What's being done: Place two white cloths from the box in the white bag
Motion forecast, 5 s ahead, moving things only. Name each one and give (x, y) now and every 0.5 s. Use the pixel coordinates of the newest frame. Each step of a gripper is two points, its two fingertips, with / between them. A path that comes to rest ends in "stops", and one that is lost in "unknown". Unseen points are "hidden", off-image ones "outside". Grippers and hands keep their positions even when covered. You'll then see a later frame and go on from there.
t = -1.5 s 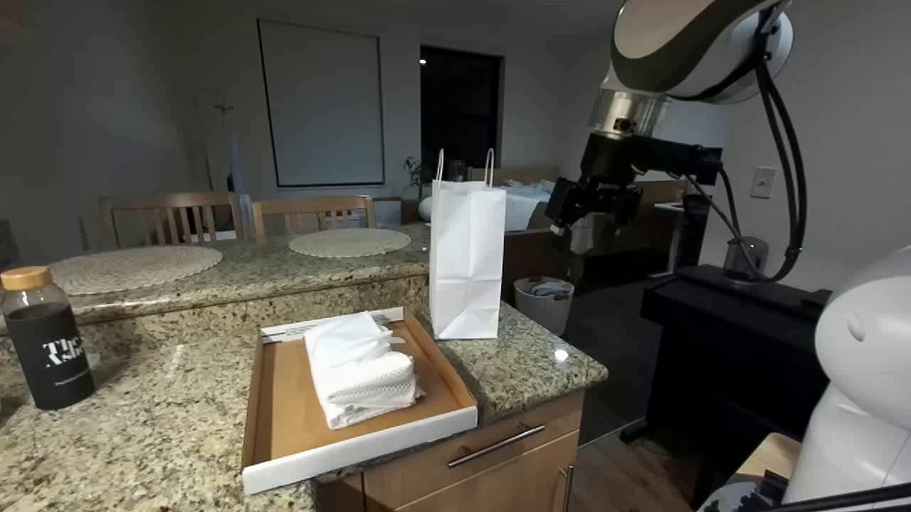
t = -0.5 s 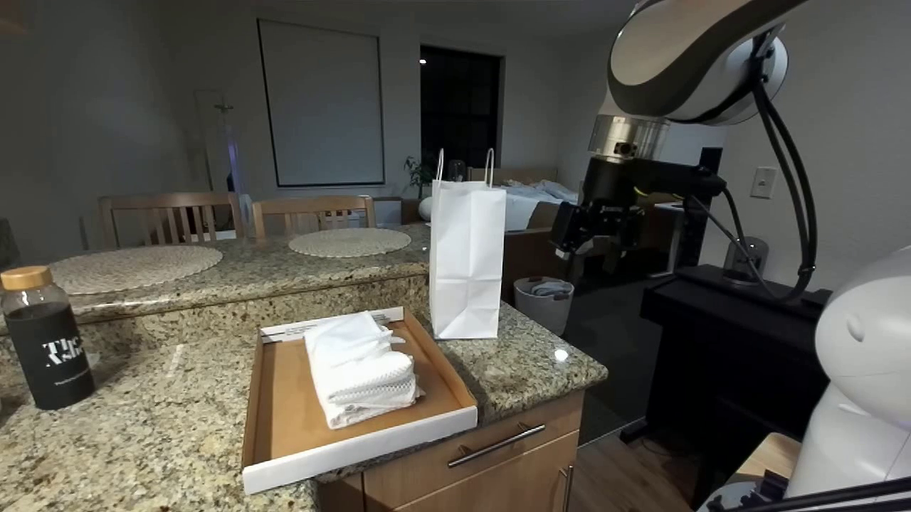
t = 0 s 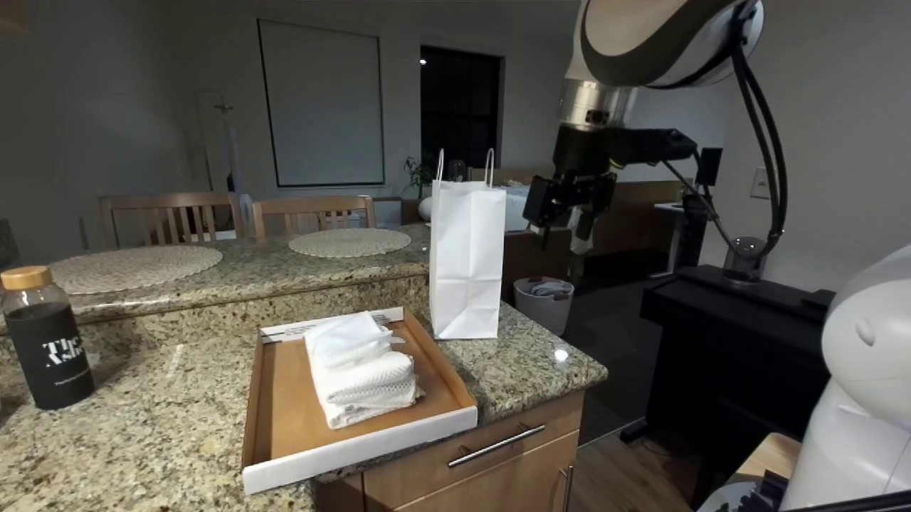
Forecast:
gripper: (581, 239)/(540, 249) (525, 198)/(492, 222) (466, 211)/(447, 246) (411, 236)/(394, 270) (392, 261)/(377, 295) (382, 290)/(370, 326) (364, 325)/(361, 361) (354, 330)/(355, 365) (351, 332)/(355, 368) (351, 342)/(354, 364) (354, 353)/(355, 356)

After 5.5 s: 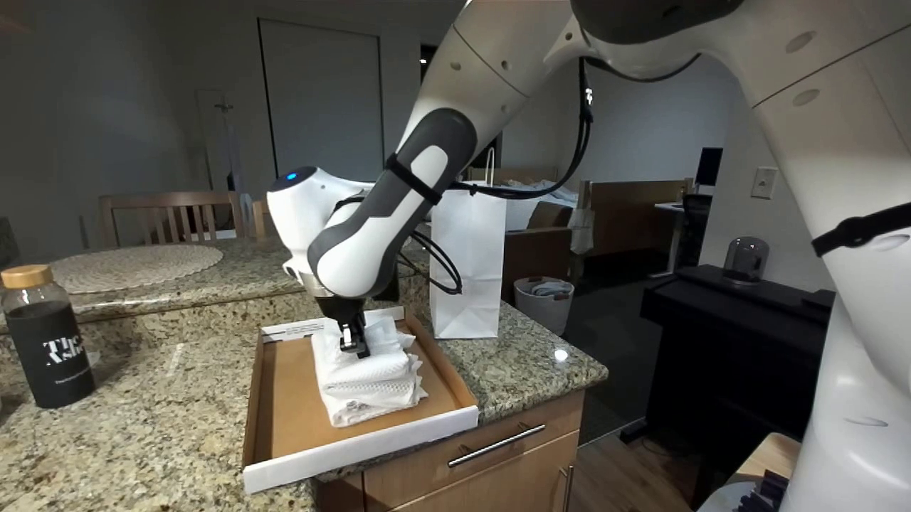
white textured cloth: (360, 340) (361, 309) (366, 285) (373, 292) (374, 297) (372, 333) stops
folded white textured cloth: (367, 368) (373, 358) (381, 344) (384, 354) (382, 359) (366, 378) stops
gripper: (365, 352)/(364, 355) (356, 315)/(355, 318) (360, 290)/(359, 292) (370, 297)/(369, 299) (372, 297)/(370, 300) (374, 297)/(373, 299) (359, 297)/(352, 309) (344, 286)/(325, 311) (359, 302)/(338, 329) (364, 319)/(352, 334) (363, 334)/(362, 336)

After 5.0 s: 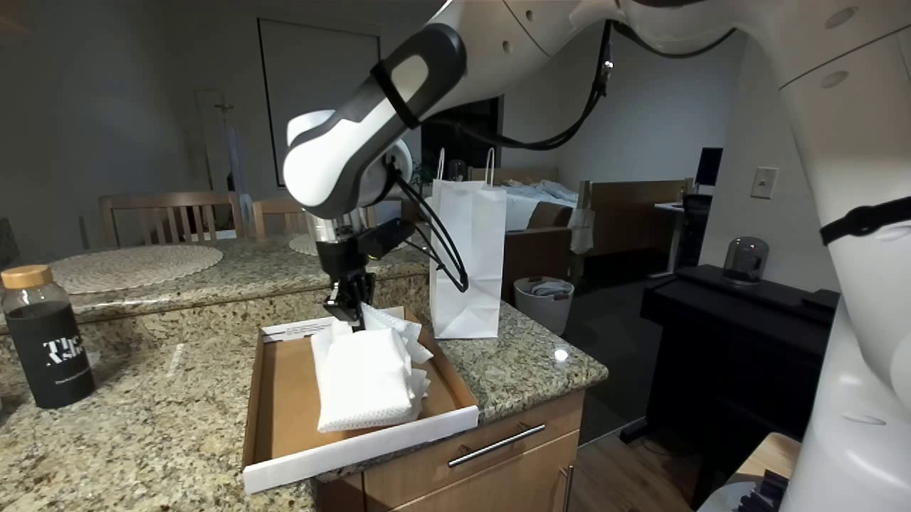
white textured cloth: (379, 334) (376, 328) (367, 311) (357, 276) (336, 215) (351, 169) (424, 87) (439, 90) (454, 94) (469, 96) (481, 89)
gripper: (363, 334)/(362, 336) (362, 328)/(359, 330) (356, 291)/(353, 292) (350, 254)/(347, 254) (336, 172)/(332, 172) (348, 128)/(343, 127) (427, 39)/(424, 38) (496, 28)/(494, 28) (491, 31)/(488, 30) (465, 58)/(462, 56) (486, 44)/(484, 42)

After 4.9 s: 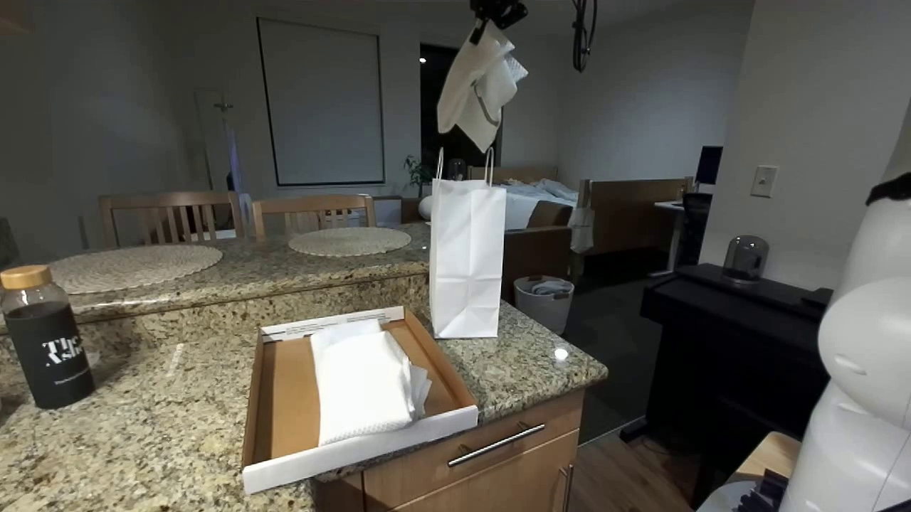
white textured cloth: (478, 85) (488, 98) (481, 125) (480, 133) (480, 145) (481, 148) hidden hidden hidden hidden hidden
gripper: (477, 48)/(475, 46) (488, 61)/(486, 60) (482, 91)/(480, 90) (485, 99)/(483, 98) (487, 113)/(485, 112) (488, 114)/(483, 112) (492, 109)/(468, 100) (497, 79)/(460, 63) (461, 18)/outside (386, 54)/(332, 28) (396, 162)/(340, 157)

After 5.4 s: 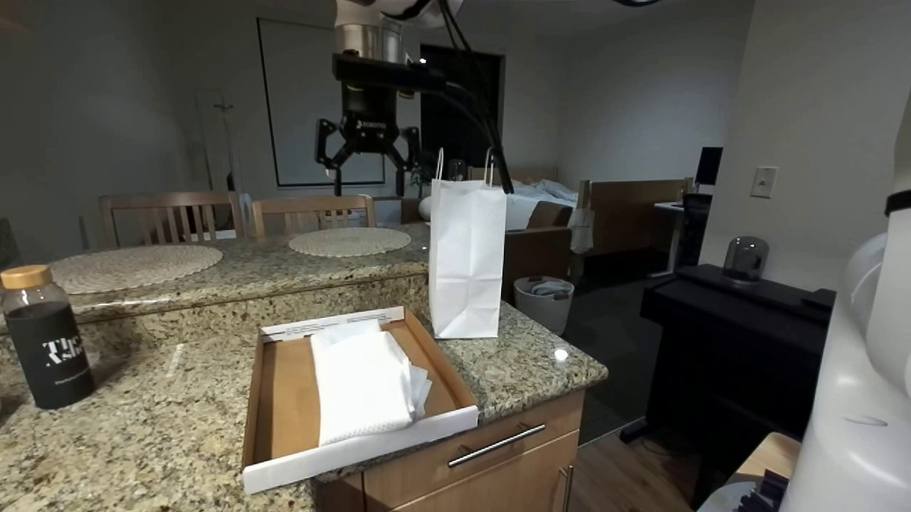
folded white textured cloth: (369, 387) (369, 387) (369, 387) (369, 387) (369, 387) (369, 387) (368, 388) (368, 388) (367, 389) (366, 388) (361, 361)
gripper: (398, 196)/(342, 197) (398, 205)/(341, 207) (407, 252)/(351, 265) (382, 282)/(323, 296) (361, 282)/(303, 290) (368, 318)/(311, 331) (388, 372)/(335, 392) (381, 391)/(330, 411) (369, 396)/(336, 409) (356, 395)/(347, 397) (359, 379)/(350, 380)

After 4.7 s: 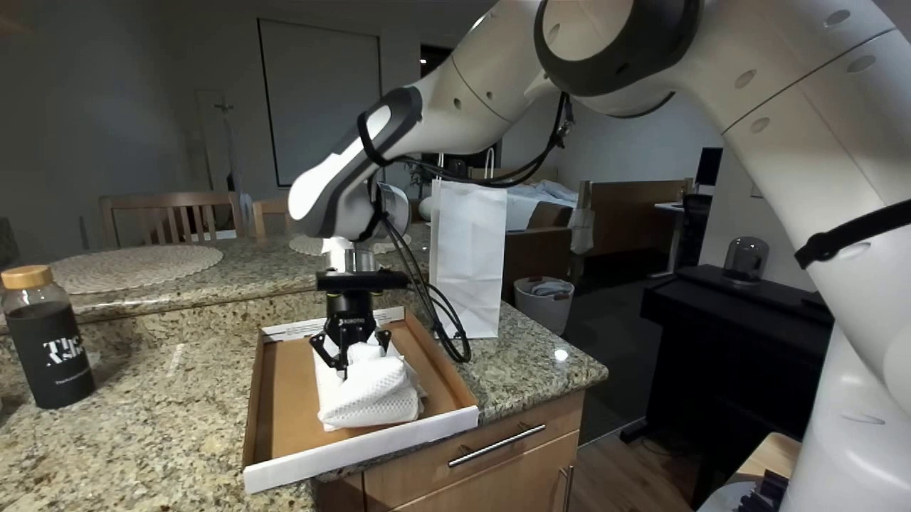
folded white textured cloth: (366, 387) (358, 348) (345, 273) (338, 179) (360, 111) (452, 116) (493, 127) (470, 128) (464, 137) (466, 154) (461, 162)
gripper: (358, 392)/(350, 393) (354, 362)/(346, 362) (334, 275)/(326, 273) (318, 170)/(310, 167) (353, 82)/(346, 77) (474, 102)/(467, 100) (485, 128)/(479, 126) (458, 128)/(452, 126) (456, 139)/(451, 137) (462, 156)/(457, 152) (457, 162)/(448, 156)

